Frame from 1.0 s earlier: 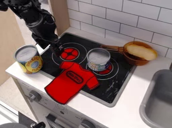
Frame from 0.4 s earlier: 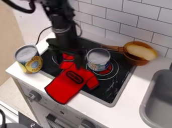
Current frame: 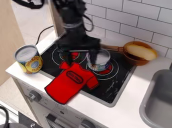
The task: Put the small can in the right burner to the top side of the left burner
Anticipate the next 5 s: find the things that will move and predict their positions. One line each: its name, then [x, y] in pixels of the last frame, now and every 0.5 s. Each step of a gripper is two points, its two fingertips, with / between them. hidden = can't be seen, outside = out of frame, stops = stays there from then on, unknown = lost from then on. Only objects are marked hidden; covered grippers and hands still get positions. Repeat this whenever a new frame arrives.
small blue-labelled can: [98, 60] [98, 60] [98, 60] [98, 60] [98, 60] [94, 60] [90, 59] [85, 56] [79, 50] [75, 45] [74, 43]
black robot gripper: [70, 65]/[93, 64] [87, 71]/[111, 65] [97, 73]/[118, 63] [104, 73]/[121, 62] [105, 73]/[120, 61] [100, 76]/[114, 63] [92, 72]/[108, 61] [79, 66]/[97, 59] [70, 58]/[90, 53] [64, 50]/[83, 45] [60, 44]/[78, 39]

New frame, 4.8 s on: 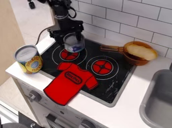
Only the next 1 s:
black robot gripper: [61, 45]/[79, 41] [59, 42]/[78, 38] [57, 45]/[77, 42]

